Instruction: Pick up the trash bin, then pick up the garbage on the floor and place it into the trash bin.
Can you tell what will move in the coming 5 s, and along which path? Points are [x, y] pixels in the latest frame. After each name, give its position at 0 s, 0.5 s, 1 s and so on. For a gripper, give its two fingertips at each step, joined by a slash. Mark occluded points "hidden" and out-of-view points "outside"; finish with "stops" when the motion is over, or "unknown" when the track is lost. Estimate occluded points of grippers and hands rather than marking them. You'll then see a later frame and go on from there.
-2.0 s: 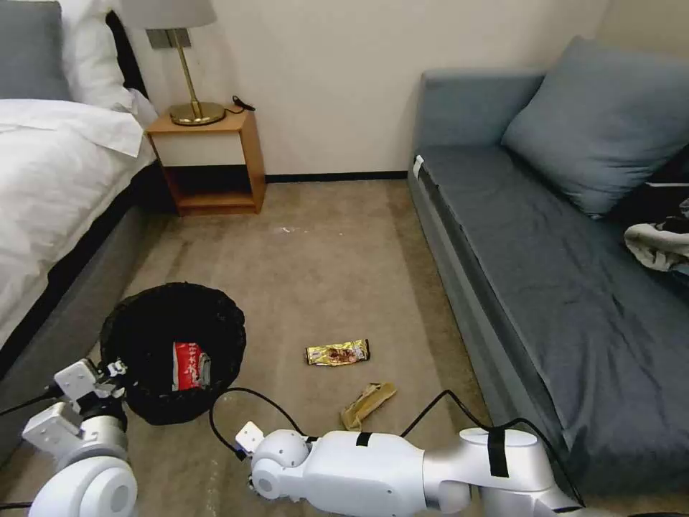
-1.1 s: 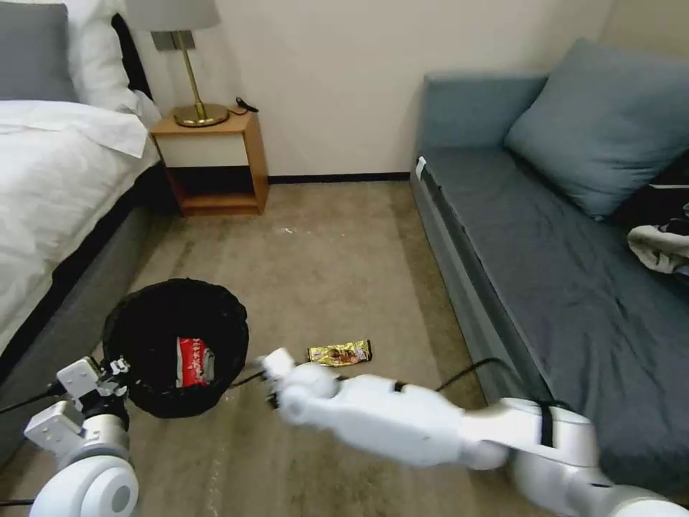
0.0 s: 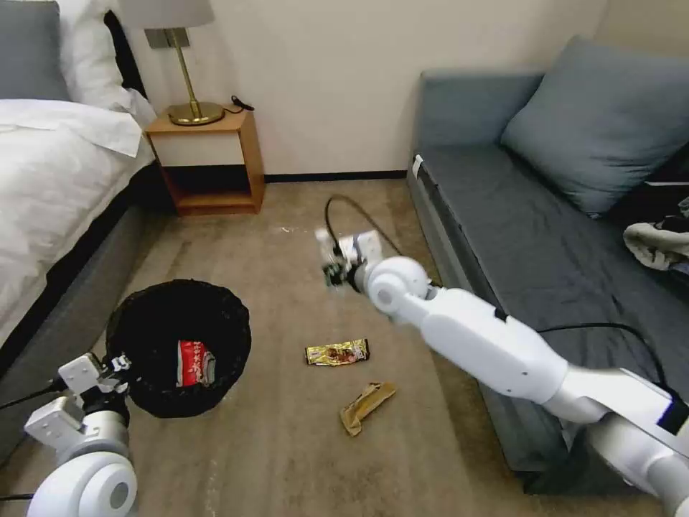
clear plastic bottle with green label: [333, 264] [197, 249] [126, 308] [133, 313] [158, 308] [173, 326] [187, 372] [192, 380] [198, 383] stops
crushed red and silver package: [195, 364] [196, 363] [199, 362] [199, 360] [199, 360] [199, 361] [199, 361] [202, 359] [208, 362] stops
robot's right gripper: [330, 257]/[323, 259] [208, 252]/[199, 256] [139, 309]/[130, 316] [139, 318]/[131, 324] [173, 309]/[166, 315] [186, 302]/[160, 328] [217, 262]/[177, 293] [328, 210]/[291, 228] [424, 265]/[383, 285] [411, 324]/[375, 345] [381, 359]/[353, 386]

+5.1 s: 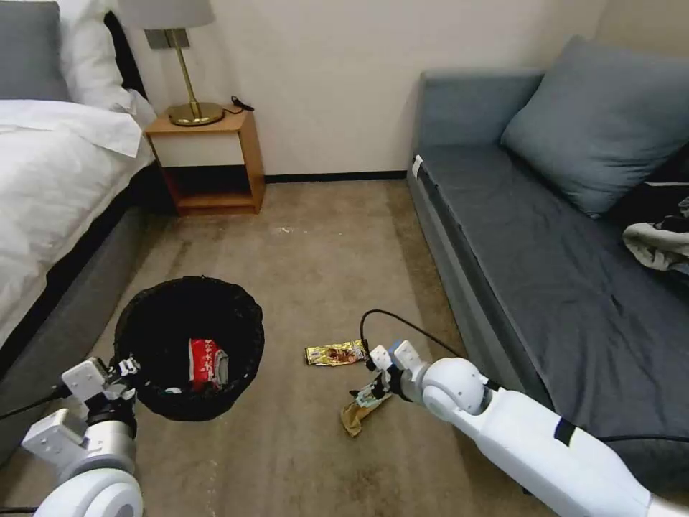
crumpled brown paper: [367, 407] [367, 407] [367, 407] [367, 407] [367, 409] [367, 411] [367, 413] [365, 416] [381, 359] [403, 322] [368, 262]
robot's right gripper: [378, 362]/[351, 391] [361, 389]/[335, 420] [365, 390]/[338, 418] [372, 382]/[343, 406] [372, 385]/[343, 408] [373, 390]/[347, 410] [367, 399]/[357, 407] [367, 400]/[367, 400] [383, 346]/[383, 346] [407, 307]/[407, 307] [370, 239]/[370, 239]

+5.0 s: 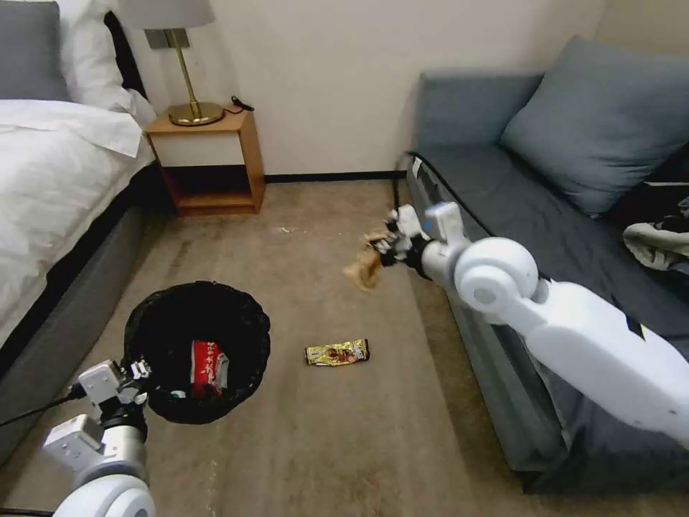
trash bin with black liner: [197, 352] [199, 351] [200, 349] [201, 347] [198, 346] [192, 344] [186, 343] stops
crumpled brown paper: [368, 262] [280, 266] [237, 307] [201, 343] [193, 355] [203, 351] [213, 347] stops
crushed red and silver package: [210, 367] [212, 365] [213, 364] [216, 362] [213, 360] [208, 358] stops
robot's left gripper: [136, 348]/[140, 347] [137, 347]/[141, 345] [138, 346]/[142, 344] [139, 345]/[143, 343] [139, 343]/[142, 341] [131, 344]/[135, 342] [120, 341]/[124, 339] [119, 337]/[123, 335] [119, 341]/[123, 339] stops
robot's right gripper: [370, 239]/[370, 239] [286, 242]/[286, 243] [237, 280]/[237, 280] [196, 314]/[196, 314] [180, 341]/[178, 343] [214, 263]/[184, 283] [335, 183]/[283, 202] [430, 198]/[372, 212] [461, 231]/[400, 244] [455, 248]/[395, 263] [452, 279]/[394, 289]

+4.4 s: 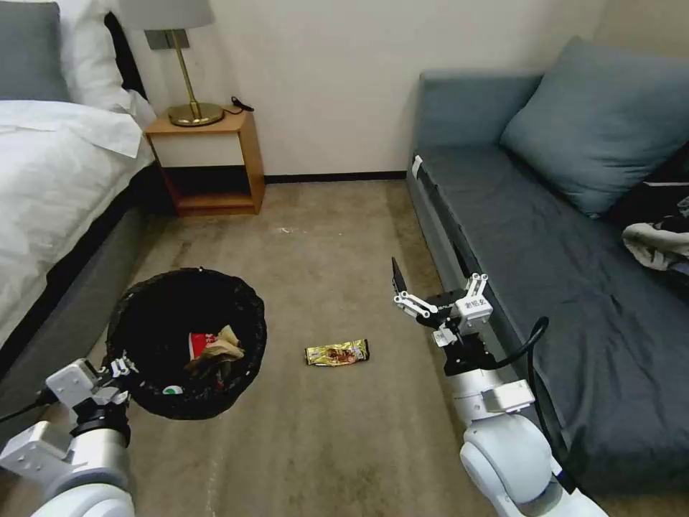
yellow snack wrapper: [337, 352] [337, 352] [337, 352] [337, 352] [336, 359] [337, 375] [336, 393] [337, 413] [338, 433] stops
robot's right gripper: [455, 247]/[395, 262] [453, 273]/[395, 283] [444, 299]/[388, 309] [432, 312]/[378, 323] [426, 315]/[371, 327] [421, 319]/[367, 331] [416, 319]/[363, 332] [412, 319]/[359, 333] [408, 311]/[356, 332] [387, 349]/[361, 389] [354, 379]/[348, 426]

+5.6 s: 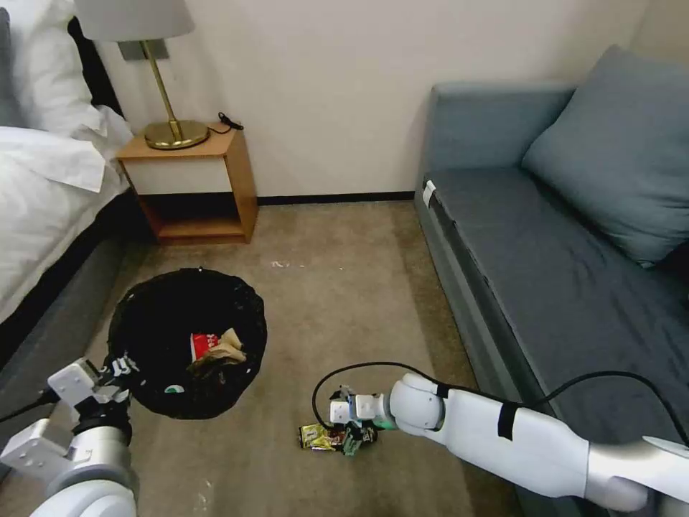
yellow snack wrapper: [338, 433] [338, 433] [338, 433] [338, 433] [337, 432] [341, 430] [343, 426] [359, 380] [385, 308] [333, 254] [186, 261]
robot's right gripper: [331, 399]/[333, 446] [335, 407]/[338, 452] [338, 408]/[343, 450] [345, 409]/[348, 446] [347, 411]/[350, 443] [350, 411]/[351, 435] [351, 423]/[351, 423] [354, 397]/[354, 398] [396, 310]/[396, 310] [325, 260]/[324, 260] [206, 276]/[206, 277]

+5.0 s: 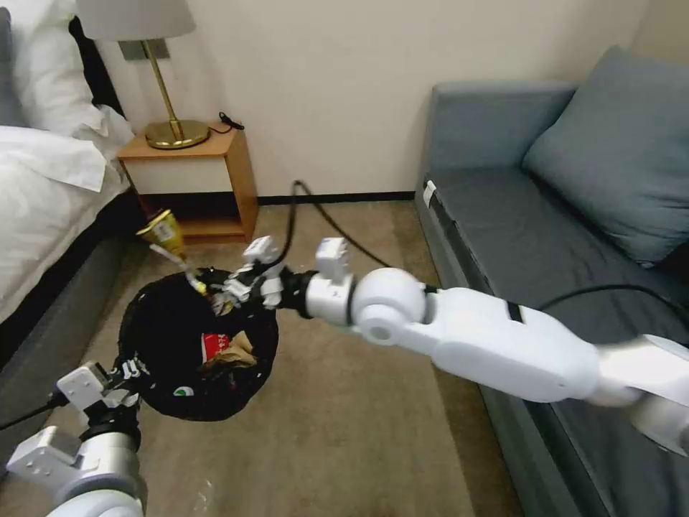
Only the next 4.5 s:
trash bin with black liner: [198, 345] [194, 342] [195, 341] [198, 347] [202, 355] [206, 362] [195, 375] [193, 383] stops
clear plastic bottle with green label: [209, 382] [207, 381] [208, 380] hidden hidden hidden hidden hidden [195, 403] [195, 403]
crumpled brown paper: [230, 352] [229, 351] [229, 351] [232, 354] [236, 357] [240, 360] [226, 369] [218, 374] [212, 377] [212, 378]
yellow snack wrapper: [186, 261] [171, 298] [173, 304] [188, 321] [206, 343] [223, 364] [211, 374] [202, 375] [191, 376] [191, 377]
robot's left gripper: [131, 346]/[135, 344] [127, 345]/[131, 343] [126, 343]/[130, 341] [128, 343]/[131, 340] [132, 352]/[135, 349] [146, 369]/[148, 366] [139, 384]/[141, 381] [141, 396]/[143, 393] [138, 402]/[141, 398] [120, 415]/[141, 388]
robot's right gripper: [206, 276]/[206, 277] [181, 317]/[181, 317] [197, 313]/[185, 329] [218, 300]/[186, 339] [249, 225]/[209, 260] [302, 237]/[263, 261] [314, 256]/[277, 279] [319, 263]/[284, 288] [324, 264]/[290, 289] [330, 268]/[296, 294]

